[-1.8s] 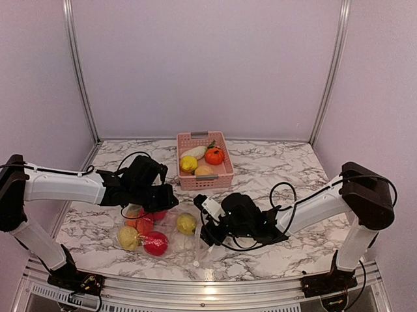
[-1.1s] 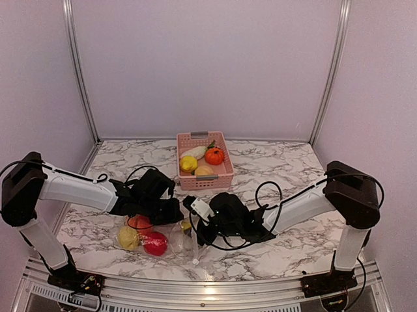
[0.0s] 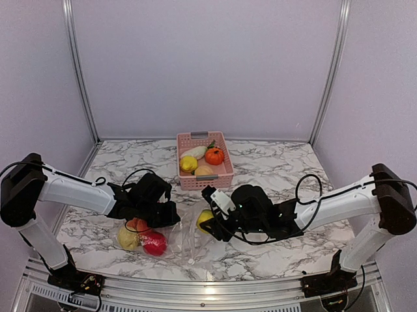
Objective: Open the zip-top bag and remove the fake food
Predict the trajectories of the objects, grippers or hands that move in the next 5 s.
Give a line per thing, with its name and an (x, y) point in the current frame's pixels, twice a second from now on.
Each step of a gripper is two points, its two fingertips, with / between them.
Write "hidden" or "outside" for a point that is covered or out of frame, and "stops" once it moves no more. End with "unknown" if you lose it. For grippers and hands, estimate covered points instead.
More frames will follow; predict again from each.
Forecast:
yellow-green fake citrus: (207, 221) (221, 206) (219, 171) (218, 156) (221, 165) (219, 171) stops
robot's left gripper: (180, 220)/(180, 220) (181, 216)/(182, 216) (181, 204)/(182, 204) (169, 197)/(170, 197) (163, 198)/(164, 198) (162, 198)/(163, 198) (157, 206)/(158, 206) (147, 227)/(147, 227) (146, 238)/(146, 238) (147, 239)/(147, 238) (150, 240)/(151, 240)
robot's right gripper: (201, 225)/(210, 215) (217, 214)/(227, 205) (211, 165)/(223, 160) (212, 154)/(223, 152) (211, 158)/(225, 156) (210, 159)/(227, 155) (213, 168)/(231, 162) (215, 194)/(231, 183) (209, 223)/(223, 207) (201, 238)/(213, 222) (196, 246)/(207, 230)

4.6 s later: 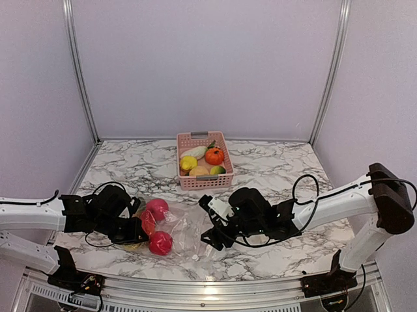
red fake apple: (160, 243) (162, 244) (163, 244) (167, 242) (171, 240) (173, 238) (176, 236) (179, 234) (180, 233) (182, 233) (186, 231)
red-orange oblong fake fruit: (147, 224) (148, 231) stops
robot's left gripper: (148, 239)/(148, 239) (149, 239)/(149, 239) (149, 236)/(149, 236) (153, 242)/(154, 242) (158, 243)/(159, 243) (160, 236)/(161, 236) (166, 239)/(167, 239) (170, 239)/(171, 239) (168, 232)/(169, 232) (171, 232)/(172, 232) (175, 232)/(175, 232)
robot's right gripper: (199, 238)/(211, 223) (195, 248)/(205, 233) (194, 249)/(204, 234) (194, 249)/(204, 233) (194, 249)/(204, 232) (193, 248)/(203, 230) (190, 248)/(200, 229) (183, 248)/(194, 227) (180, 244)/(192, 223) (180, 244)/(192, 222) (176, 240)/(189, 218)

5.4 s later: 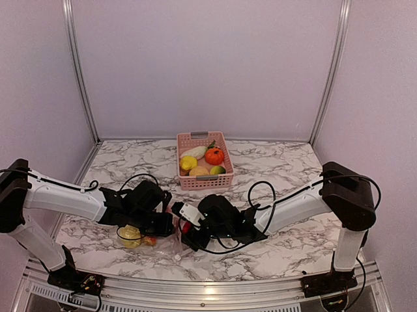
red fake apple: (189, 229) (194, 229) (199, 228) (191, 228) (189, 227) (189, 226) (191, 226) (198, 226) (200, 225) (203, 215) (207, 197)
robot's left gripper: (175, 231)/(175, 231) (167, 235)/(168, 235) (166, 234)/(166, 234) (166, 234)/(166, 234) (167, 232)/(167, 232) (167, 232)/(168, 232) (180, 213)/(180, 213) (185, 222)/(185, 222) stops
robot's right gripper: (178, 238)/(189, 220) (181, 236)/(193, 219) (188, 239)/(201, 221) (189, 241)/(203, 222) (186, 235)/(199, 218) (184, 234)/(196, 219) (185, 234)/(197, 218) (189, 231)/(203, 216) (191, 235)/(205, 219) (193, 232)/(206, 218) (203, 228)/(216, 214)

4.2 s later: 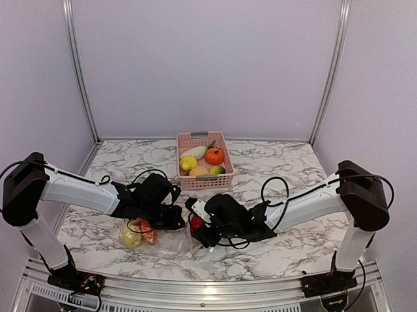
red fake apple: (201, 224) (205, 206) (209, 188) (212, 169) (212, 153) (212, 153) (210, 160) (207, 163) stops
robot's left gripper: (185, 225)/(185, 225) (184, 224)/(185, 224) (185, 220)/(186, 220) (183, 200)/(184, 200) (170, 195)/(170, 195) (162, 198)/(163, 198) (161, 200)/(162, 200) (157, 195)/(158, 195) (155, 196)/(156, 196) (151, 195)/(152, 195) (150, 205)/(151, 205)
robot's right gripper: (192, 234)/(204, 220) (195, 226)/(209, 213) (208, 219)/(222, 207) (204, 165)/(219, 159) (205, 151)/(219, 149) (204, 151)/(217, 150) (202, 152)/(219, 150) (212, 147)/(229, 144) (211, 181)/(223, 176) (203, 204)/(211, 200) (200, 220)/(207, 216)

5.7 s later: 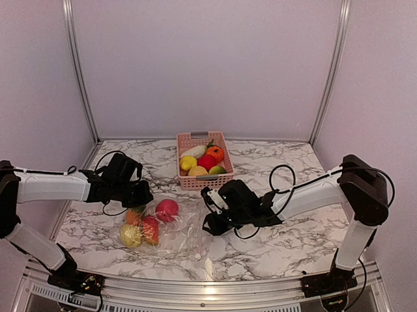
pinkish-red fake apple: (167, 211) (168, 211) (172, 212) (176, 213) (177, 214) (181, 215) (185, 217) (187, 218) (190, 217) (189, 216) (187, 214)
robot's left gripper: (153, 198)/(153, 198) (157, 197)/(158, 197) (160, 209)/(160, 209) (162, 206)/(162, 206) (166, 201)/(166, 201) (170, 210)/(171, 210) (174, 213)/(175, 213) (177, 217)/(177, 217) (176, 217)/(176, 217) stops
robot's right gripper: (200, 227)/(207, 223) (200, 228)/(207, 224) (200, 228)/(207, 224) (198, 228)/(206, 223) (195, 227)/(203, 221) (190, 227)/(199, 219) (184, 226)/(198, 213) (180, 219)/(197, 204) (188, 223)/(201, 210) (183, 226)/(199, 212) (185, 222)/(196, 213)

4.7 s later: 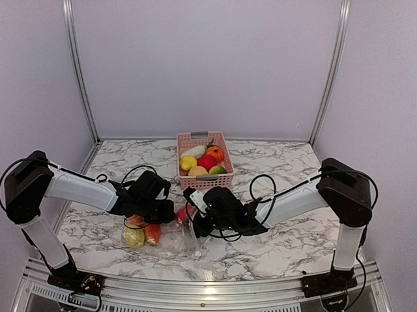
pinkish-red fake apple: (188, 216) (187, 213) (197, 218) (209, 218) (220, 214) (216, 172) (217, 155) (216, 155) (217, 154) (218, 157) (220, 159)
robot's left gripper: (176, 217)/(176, 217) (172, 216)/(172, 216) (172, 216)/(172, 216) (172, 216)/(172, 216) (171, 215)/(172, 215) (173, 200)/(174, 199) (168, 191)/(168, 191) (158, 193)/(158, 193) (151, 191)/(152, 191) (146, 190)/(147, 190) (141, 190)/(142, 189)
robot's right gripper: (184, 224)/(197, 212) (186, 219)/(197, 210) (196, 223)/(206, 215) (208, 225)/(219, 216) (221, 220)/(232, 212) (215, 172)/(227, 167) (214, 151)/(225, 149) (215, 154)/(226, 153) (215, 156)/(230, 155) (212, 150)/(234, 148) (214, 138)/(238, 134)

